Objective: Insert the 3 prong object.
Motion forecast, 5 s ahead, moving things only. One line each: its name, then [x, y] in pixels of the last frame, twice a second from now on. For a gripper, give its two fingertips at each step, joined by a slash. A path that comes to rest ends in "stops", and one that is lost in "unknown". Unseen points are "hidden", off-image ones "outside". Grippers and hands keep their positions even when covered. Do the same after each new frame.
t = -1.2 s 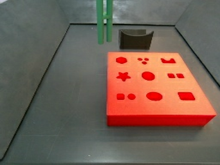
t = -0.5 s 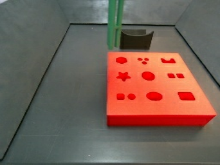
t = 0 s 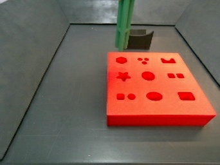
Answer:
green three-prong peg: [124, 20] [136, 25] [151, 25] [159, 23] [155, 31] [153, 31] [152, 31] [153, 32] [152, 34] [150, 35] [148, 36]
gripper: outside [147, 7]/[133, 10] [162, 4]/[149, 8] [169, 3]/[158, 7] [164, 17]/[153, 21] [163, 18]/[150, 21] [161, 17]/[149, 20] [162, 19]/[151, 22] [160, 19]/[150, 22] [160, 19]/[149, 21] [157, 23]/[146, 26]

